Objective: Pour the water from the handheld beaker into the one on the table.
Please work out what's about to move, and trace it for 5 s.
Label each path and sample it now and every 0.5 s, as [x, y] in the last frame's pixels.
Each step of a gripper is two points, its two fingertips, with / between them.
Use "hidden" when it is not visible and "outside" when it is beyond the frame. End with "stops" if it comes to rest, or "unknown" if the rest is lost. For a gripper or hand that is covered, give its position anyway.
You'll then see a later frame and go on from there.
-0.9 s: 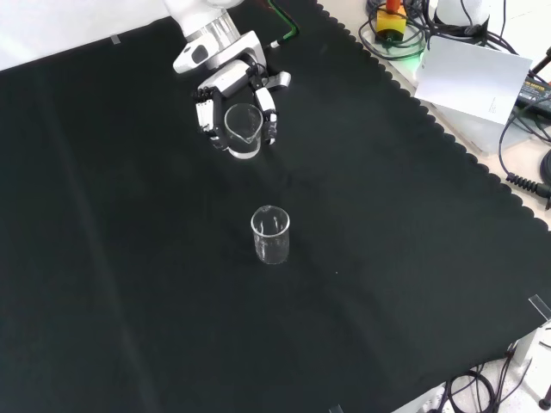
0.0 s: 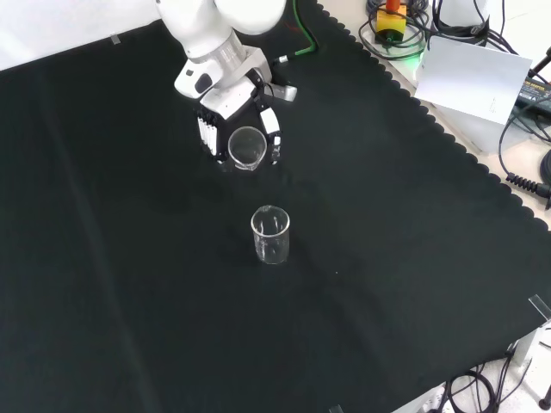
clear glass beaker: [247, 148] [251, 160] [261, 169] [261, 172] [263, 174] [264, 175] [265, 176] [267, 178] [271, 179] [275, 180] [278, 179]
black and white robot gripper: [222, 163]/[275, 161] [226, 175]/[279, 172] [235, 184]/[288, 175] [235, 188]/[289, 178] [236, 190]/[290, 179] [237, 191]/[292, 179] [238, 192]/[294, 180] [240, 194]/[296, 181] [244, 196]/[300, 182] [247, 197]/[303, 182] [251, 197]/[306, 181]

